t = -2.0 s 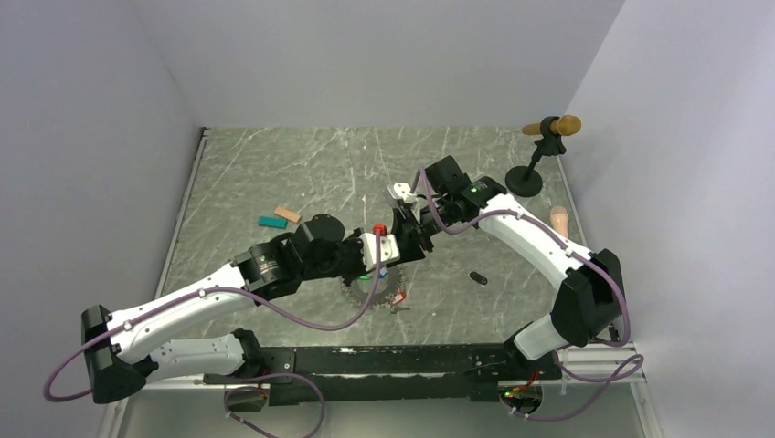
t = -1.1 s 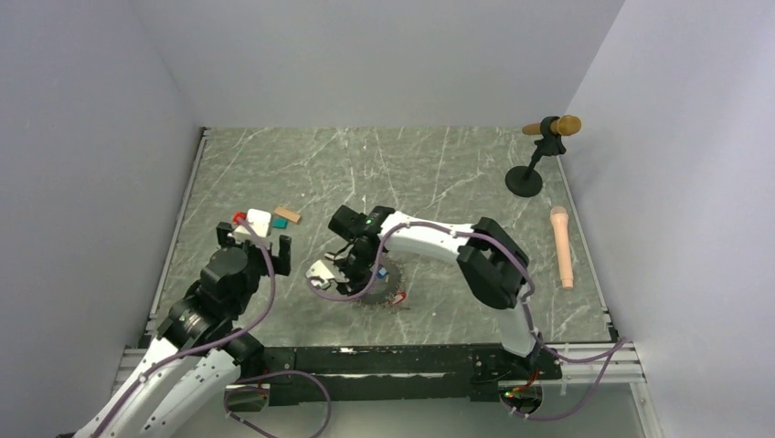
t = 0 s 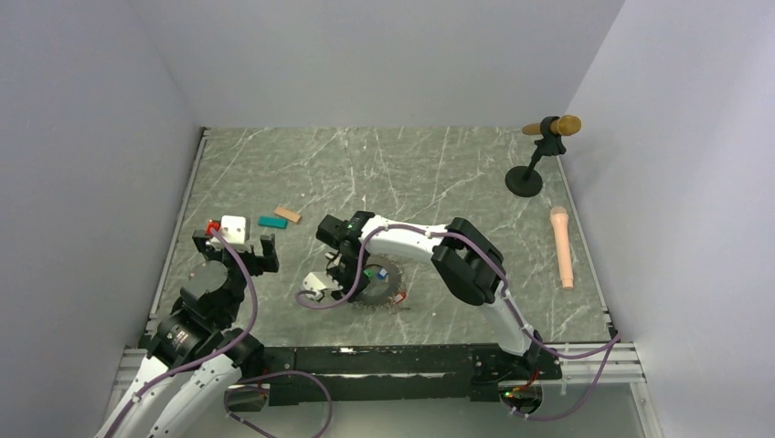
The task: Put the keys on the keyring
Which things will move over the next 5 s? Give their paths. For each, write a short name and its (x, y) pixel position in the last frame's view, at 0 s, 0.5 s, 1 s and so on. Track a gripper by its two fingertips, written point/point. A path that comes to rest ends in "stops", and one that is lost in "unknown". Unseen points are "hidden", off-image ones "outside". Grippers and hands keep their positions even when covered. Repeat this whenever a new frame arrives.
large metal keyring with tagged keys: (375, 281) (379, 282) (380, 272) (381, 263) (376, 264) (375, 265) (373, 268) stops
robot's left gripper: (230, 230)/(272, 234) (233, 230)/(274, 234) (268, 228)/(302, 241) (341, 266)/(353, 275) (357, 256)/(368, 269) (356, 251)/(366, 260) (357, 250)/(366, 258) (363, 251)/(368, 256) (368, 250)/(368, 250) (365, 251)/(365, 251) (359, 255)/(359, 255)
robot's right gripper: (350, 302)/(348, 300) (350, 302)/(350, 302) (356, 274)/(356, 274) (367, 249)/(367, 249) (364, 247)/(364, 247) (364, 247)/(364, 247) (364, 249)/(364, 249) (364, 249)/(364, 249) (365, 247)/(365, 247) (364, 247)/(363, 240) (375, 256)/(371, 245)

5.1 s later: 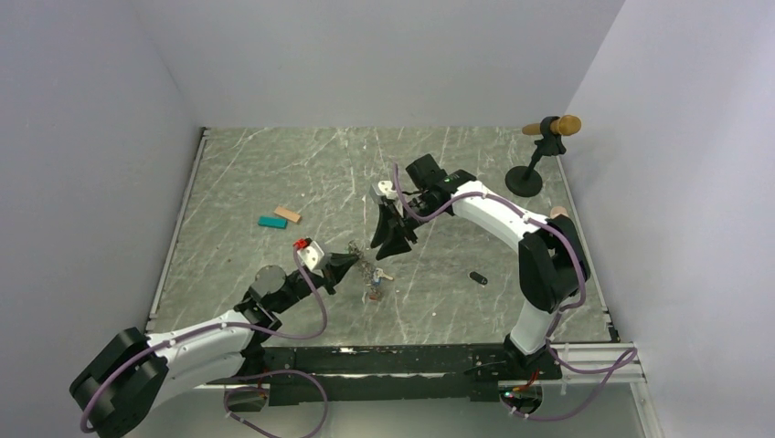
large metal keyring with tagged keys: (368, 269) (368, 270) (369, 271) (379, 269) (388, 266) (393, 267) (390, 275) stops
robot's left gripper: (358, 256)/(358, 256) (360, 258)/(360, 258) (361, 259)/(361, 259) (334, 243)/(353, 267) (362, 247)/(371, 268) (378, 249)/(383, 261) stops
robot's right gripper: (376, 258)/(371, 247) (365, 261)/(361, 253) (363, 260)/(363, 260) (379, 241)/(379, 241) (391, 254)/(391, 254) (389, 253)/(389, 253) stops

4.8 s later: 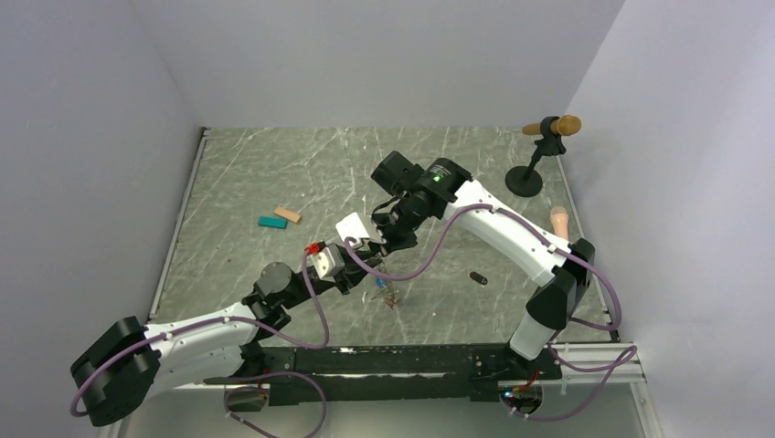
large metal keyring with tagged keys: (386, 277) (383, 277) (386, 277) (385, 277) (386, 277) (383, 279) (376, 283) (370, 286) (369, 284) (374, 282) (381, 280)
robot's left gripper: (378, 252)/(381, 259) (374, 247)/(380, 258) (377, 251)/(381, 258) (378, 252)/(380, 256) (378, 252)/(380, 256) (376, 254)/(376, 254) (370, 263)/(370, 263) (369, 266)/(369, 266) (368, 261)/(368, 261) (367, 261)/(367, 261) (359, 248)/(371, 269)

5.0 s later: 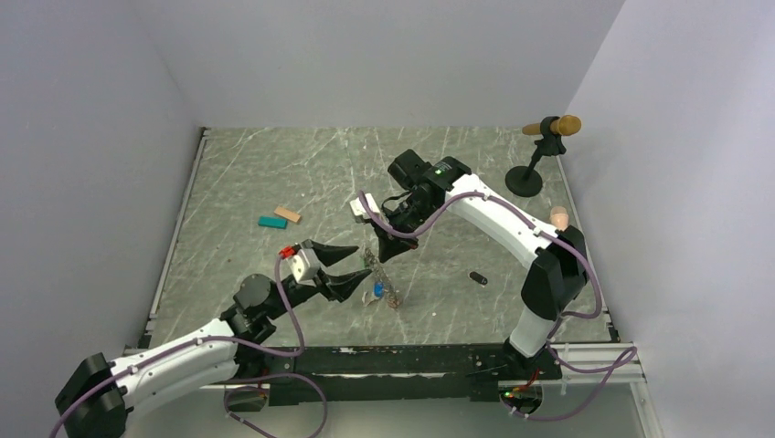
large metal keyring with tagged keys: (381, 279) (379, 283) (381, 283) (383, 283) (383, 285) (374, 280) (364, 276) (366, 276) (365, 269) (368, 272) (377, 259)
robot's left gripper: (359, 248)/(371, 269) (374, 253)/(381, 266) (378, 255)/(382, 261) (380, 257)/(382, 262) (381, 260)/(381, 260) (373, 260)/(373, 260) (363, 256)/(363, 256) (367, 256)/(367, 256) (365, 246)/(365, 246) (373, 247)/(373, 247) (381, 235)/(381, 235)
robot's right gripper: (380, 261)/(380, 261) (382, 260)/(382, 260) (383, 261)/(383, 261) (383, 261)/(383, 261) (384, 262)/(384, 262) (386, 264)/(382, 255) (401, 266)/(394, 253) (426, 274)/(416, 244) (445, 264)/(441, 235) (421, 256)/(411, 236) (399, 249)/(394, 236)

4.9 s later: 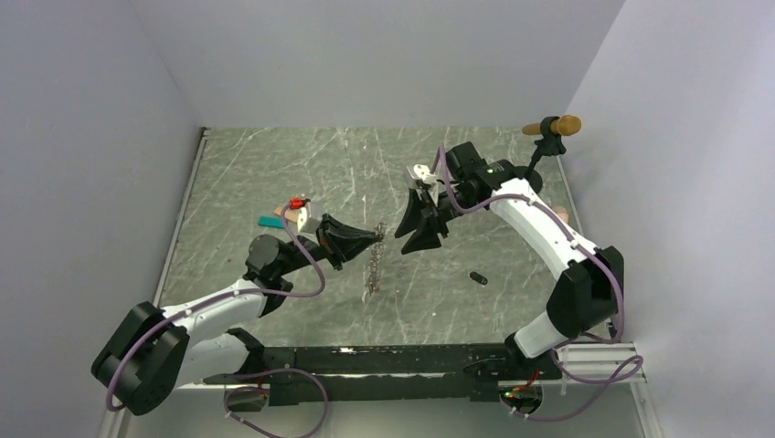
large metal keyring with tagged keys: (375, 259) (388, 257) (389, 256) (384, 255) (389, 260) (402, 260) (397, 266) (400, 267) (399, 266) (386, 268) (391, 264)
robot's left gripper: (379, 236)/(379, 236) (388, 232)/(388, 232) (386, 226)/(386, 226) (386, 228)/(386, 228) (381, 224)/(389, 239) (375, 225)/(385, 253) (391, 241)/(396, 257) (398, 236)/(401, 245) (401, 244)/(401, 244) (386, 248)/(386, 248) (389, 241)/(389, 241)
robot's right gripper: (401, 250)/(395, 236) (389, 238)/(387, 229) (388, 236)/(386, 229) (387, 232)/(387, 232) (392, 238)/(392, 238) (405, 242)/(405, 242) (405, 244)/(405, 244) (405, 245)/(405, 245) (405, 246)/(405, 246) (408, 252)/(402, 237) (398, 246)/(394, 236)

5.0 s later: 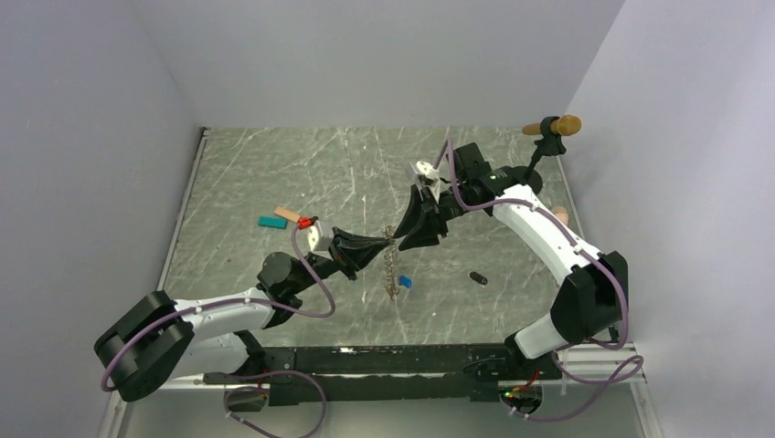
robot's left gripper: (389, 240)/(389, 240) (391, 241)/(391, 241) (391, 240)/(391, 240) (390, 239)/(392, 242) (370, 222)/(388, 255) (390, 230)/(400, 252) (400, 244)/(401, 248) (404, 247)/(404, 247) (404, 244)/(405, 250) (404, 247)/(404, 247) (399, 247)/(399, 247)
robot's right gripper: (398, 247)/(394, 237) (395, 245)/(391, 236) (394, 243)/(391, 238) (392, 240)/(392, 240) (403, 235)/(403, 235) (404, 244)/(404, 244) stops

